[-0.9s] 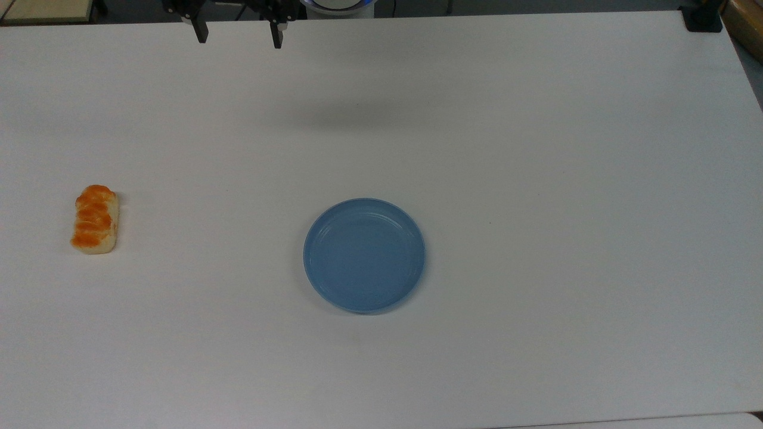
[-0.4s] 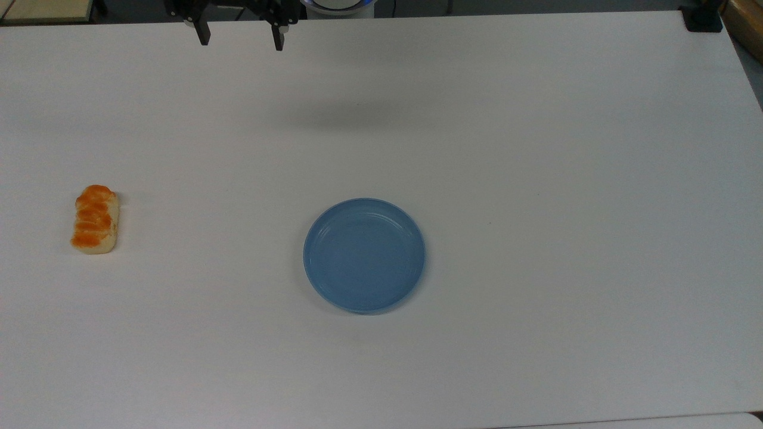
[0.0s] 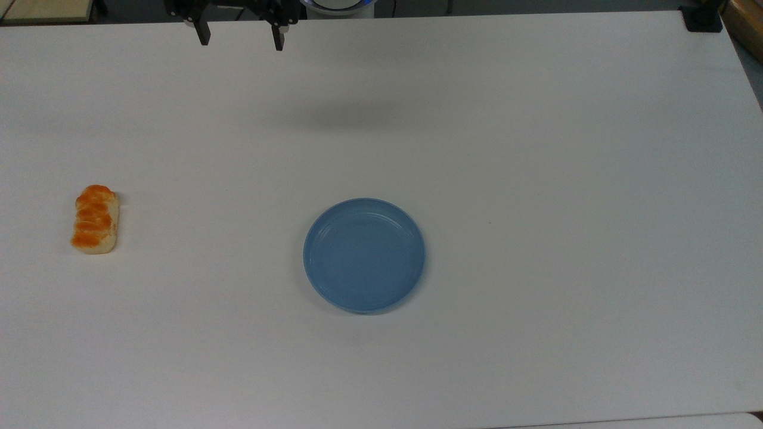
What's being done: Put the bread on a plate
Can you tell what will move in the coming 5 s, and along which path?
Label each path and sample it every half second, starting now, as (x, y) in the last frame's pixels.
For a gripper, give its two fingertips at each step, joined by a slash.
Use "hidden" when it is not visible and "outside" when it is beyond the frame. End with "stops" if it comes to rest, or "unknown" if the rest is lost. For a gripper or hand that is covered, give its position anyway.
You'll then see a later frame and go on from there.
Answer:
toasted bread loaf: (95, 219) (95, 219) (95, 219) (95, 219) (95, 219) (95, 219) (95, 219) (94, 223) (150, 212) (269, 187) (327, 213)
gripper: (209, 44)/(277, 48) (211, 45)/(278, 49) (201, 46)/(268, 50) (109, 96)/(172, 97) (93, 163)/(151, 168) (81, 200)/(135, 210) (71, 202)/(123, 214) (87, 212)/(107, 217) (132, 206)/(153, 211) (265, 167)/(286, 173) (327, 195)/(347, 203)

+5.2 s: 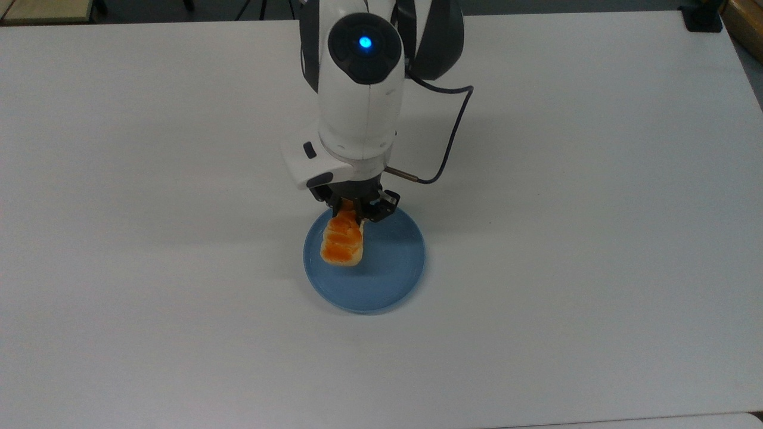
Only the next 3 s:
toasted bread loaf: (345, 231) (362, 252) stops
gripper: (337, 215)/(357, 222) (353, 240)/(372, 246) (337, 233)/(388, 247) (284, 158)/(341, 181) outside/(276, 5) (198, 12)/(265, 28) (183, 23)/(254, 27)

